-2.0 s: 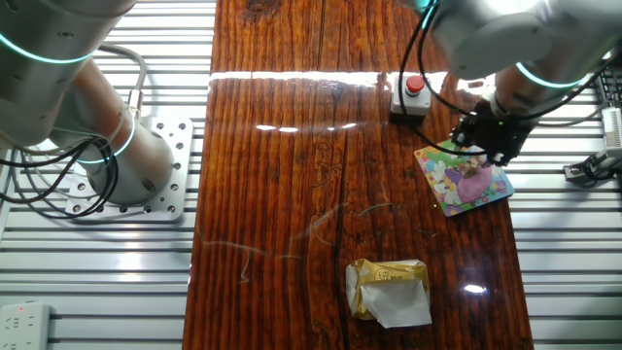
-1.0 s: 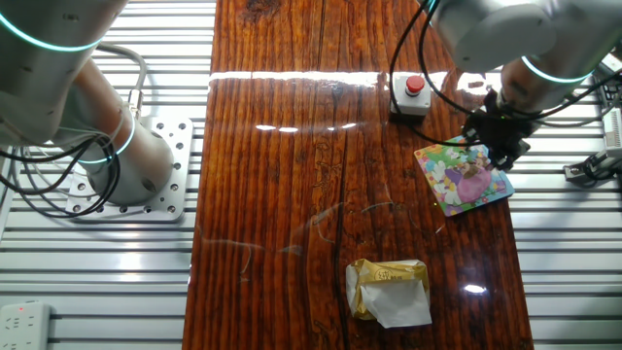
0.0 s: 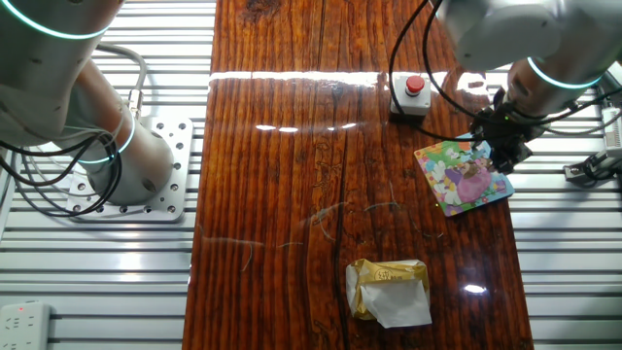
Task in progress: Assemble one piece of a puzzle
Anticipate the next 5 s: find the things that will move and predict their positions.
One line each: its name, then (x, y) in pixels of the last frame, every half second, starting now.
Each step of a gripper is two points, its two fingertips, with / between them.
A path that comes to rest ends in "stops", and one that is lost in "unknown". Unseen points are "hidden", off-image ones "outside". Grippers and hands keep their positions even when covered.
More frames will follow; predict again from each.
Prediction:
gripper: (476, 150)/(489, 169) (471, 149)/(483, 168) (467, 149)/(480, 168) (467, 149)/(480, 168) (466, 151)/(480, 170) (466, 152)/(479, 170) stops

